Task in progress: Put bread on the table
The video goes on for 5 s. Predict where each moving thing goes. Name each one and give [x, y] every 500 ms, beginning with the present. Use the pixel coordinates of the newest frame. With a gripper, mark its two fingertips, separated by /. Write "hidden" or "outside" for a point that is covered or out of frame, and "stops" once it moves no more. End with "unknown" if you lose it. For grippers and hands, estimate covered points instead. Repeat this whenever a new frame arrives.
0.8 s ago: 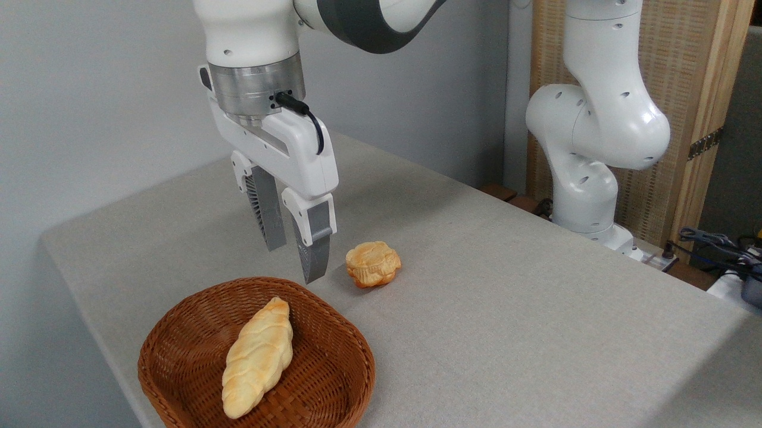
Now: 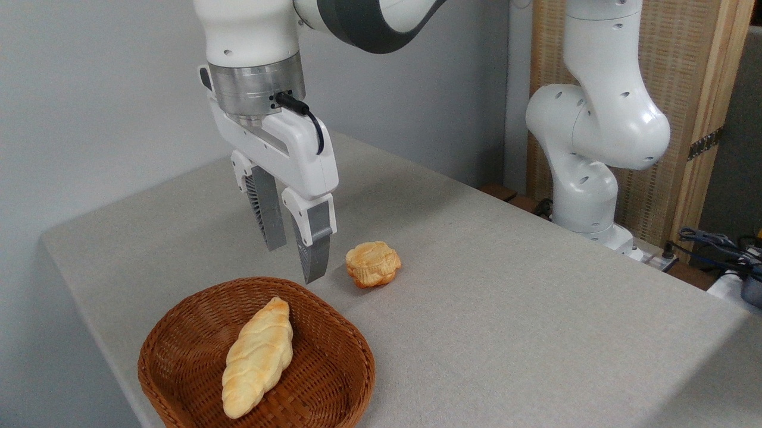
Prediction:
long braided bread: [257, 358] [257, 358] [257, 358] [257, 358] [257, 358] [248, 357] [240, 355] [220, 332] [258, 305] [296, 279] [333, 252]
white gripper with grey fingers: [277, 247]/[314, 279] [277, 247]/[314, 279] [265, 270]/[302, 305] [249, 318]/[296, 343] [231, 350]/[288, 367] [223, 355]/[277, 372] [225, 352]/[265, 365] [212, 329]/[244, 339] [251, 303]/[279, 314] [290, 276]/[315, 289] [330, 250]/[350, 264]

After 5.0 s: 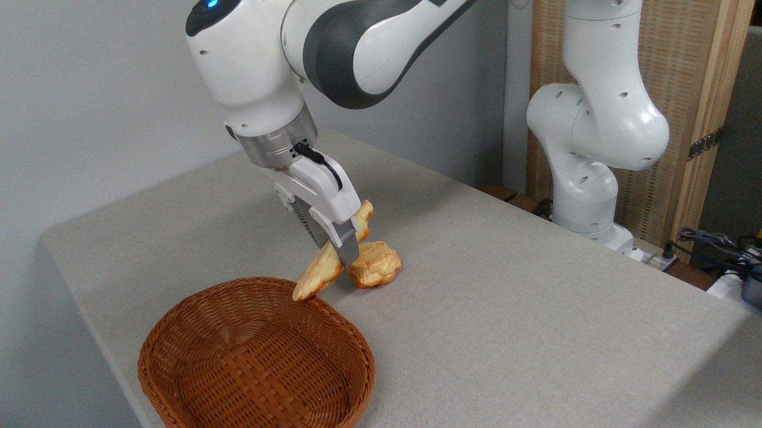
long braided bread: [333, 252] [335, 263] [348, 266] [347, 266] [346, 266] [346, 266] [346, 266] [354, 260] [383, 234] [391, 244] [415, 298]
small round pastry: [373, 264] [370, 263] [374, 265] [374, 265] [374, 265] [374, 265] [374, 265] [377, 262] [390, 251] [388, 253] [377, 265]
white gripper with grey fingers: [330, 250]/[350, 264] [319, 232]/[350, 260] [313, 212]/[345, 238] [313, 233]/[345, 262] [314, 252]/[345, 283] [318, 263]/[344, 291] [318, 264]/[341, 290] [329, 261]/[343, 276] [358, 234]/[372, 247] [351, 226]/[369, 243] [310, 198]/[342, 226]

